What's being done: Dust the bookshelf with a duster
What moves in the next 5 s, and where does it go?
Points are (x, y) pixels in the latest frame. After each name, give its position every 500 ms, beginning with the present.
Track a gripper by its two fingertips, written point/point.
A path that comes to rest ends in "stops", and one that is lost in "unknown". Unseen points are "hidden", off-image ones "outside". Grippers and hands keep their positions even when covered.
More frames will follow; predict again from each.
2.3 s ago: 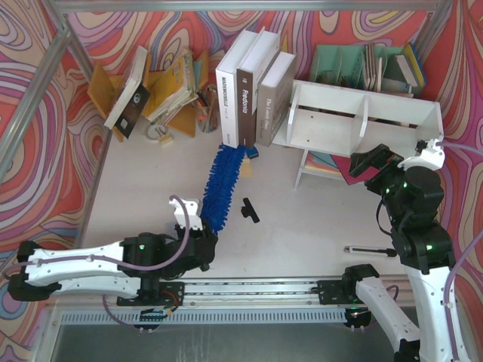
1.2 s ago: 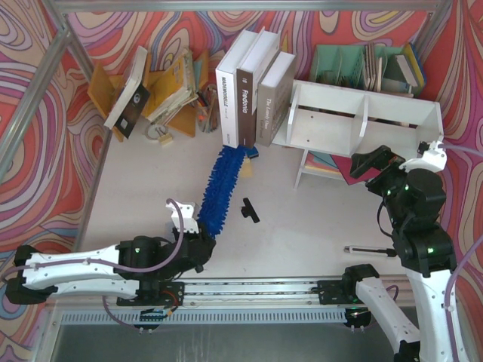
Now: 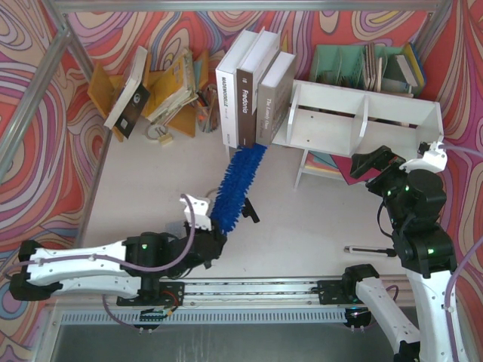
blue microfiber duster: (235, 193) (247, 189) (262, 190) (249, 190) (271, 188) (281, 187) (279, 191) (276, 194) stops
robot's left gripper: (220, 235)/(227, 237) (226, 237)/(233, 238) (252, 238)/(259, 240) (208, 235)/(215, 237) (245, 237)/(252, 240) (261, 241)/(268, 243) (261, 250)/(268, 252) (256, 242)/(263, 244) (251, 253)/(258, 255) (250, 246)/(257, 248) (247, 252)/(254, 255)

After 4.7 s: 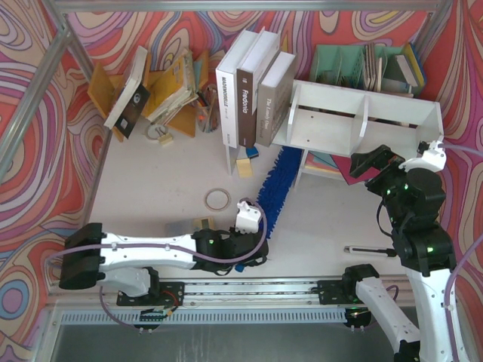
blue microfiber duster: (274, 195) (272, 193) (271, 193) (273, 194) (275, 195) (262, 192) (246, 189) (238, 190) (230, 191) (226, 193) (229, 195)
robot's left gripper: (249, 250)/(256, 253) (246, 247)/(253, 249) (241, 249)/(248, 251) (242, 245)/(249, 248) (250, 248)/(256, 251) (244, 244)/(251, 247) (229, 231)/(236, 233) (211, 234)/(218, 234) (213, 244)/(220, 244) (214, 236)/(222, 237) (216, 244)/(223, 245)

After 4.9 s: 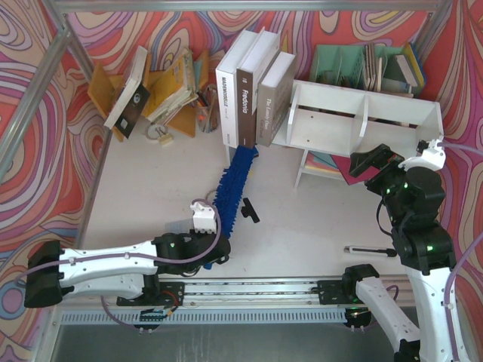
blue microfiber duster: (230, 196) (226, 192) (231, 193) (245, 192) (264, 203) (259, 209) (262, 191) (265, 172) (227, 145) (228, 145) (234, 152)
robot's left gripper: (215, 246)/(222, 247) (218, 232)/(225, 232) (218, 246)/(225, 246) (230, 234)/(237, 235) (236, 254)/(243, 257) (218, 275)/(225, 280) (217, 277)/(224, 283) (222, 250)/(230, 256) (209, 228)/(217, 232) (204, 226)/(212, 229) (215, 231)/(223, 235)

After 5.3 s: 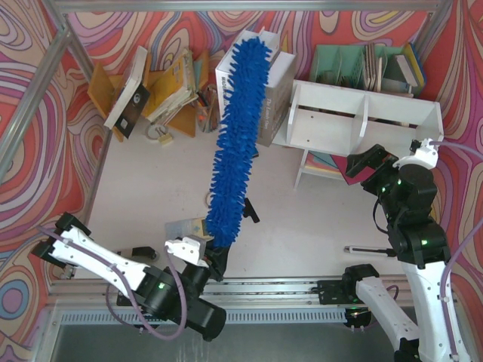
blue microfiber duster: (235, 157) (221, 142) (224, 136) (195, 118) (173, 127) (187, 144) (201, 162) (210, 174) (208, 171) (212, 176) (213, 188)
white Mademoiselle book: (236, 87) (226, 88) stops
grey The Lonely Ones book: (275, 98) (285, 100) stops
robot's left gripper: (222, 237)/(230, 240) (221, 226)/(230, 227) (225, 223)/(234, 224) (200, 211)/(208, 212) (184, 211)/(191, 212) (184, 208)/(191, 206) (204, 220)/(212, 220) (202, 237)/(209, 237) (199, 219)/(206, 219) (202, 233)/(210, 234) (204, 239)/(211, 240)

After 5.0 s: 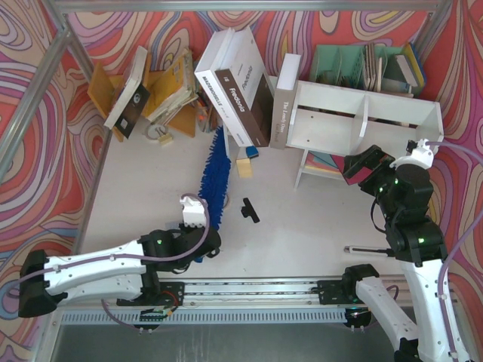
blue microfiber duster: (214, 189) (214, 193) (211, 181) (210, 179) (210, 184) (198, 153) (188, 132) (173, 118) (182, 118) (170, 105) (223, 100)
robot's left gripper: (204, 238)/(211, 239) (205, 234)/(212, 234) (205, 236)/(212, 237) (203, 231)/(210, 231) (204, 242)/(211, 242) (194, 211)/(202, 211) (182, 200)/(190, 200) (171, 197)/(179, 197) (176, 196)/(184, 197) (168, 193)/(174, 195) (197, 185)/(204, 189)

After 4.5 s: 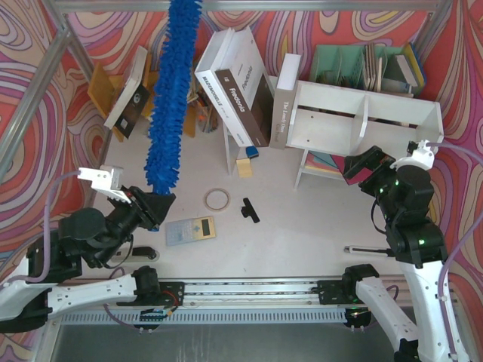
blue microfiber duster: (169, 104) (226, 100) (296, 127) (304, 154) (289, 179) (287, 184) (290, 184) (295, 185) (307, 186) (319, 189) (325, 200)
robot's left gripper: (168, 193)/(175, 194) (199, 185)/(206, 189) (241, 210)/(247, 218) (245, 212)/(251, 219) (237, 228)/(243, 233) (246, 237)/(252, 243) (232, 227)/(238, 231) (254, 238)/(260, 243) (259, 237)/(265, 243) (265, 239)/(272, 245) (265, 251)/(270, 257)
robot's right gripper: (347, 158)/(372, 171) (348, 158)/(373, 171) (347, 157)/(372, 170) (349, 154)/(374, 166) (349, 153)/(374, 166) (348, 155)/(373, 168) (348, 156)/(373, 169) (349, 156)/(374, 169) (349, 156)/(374, 169) (359, 147)/(385, 160) (363, 146)/(389, 159)

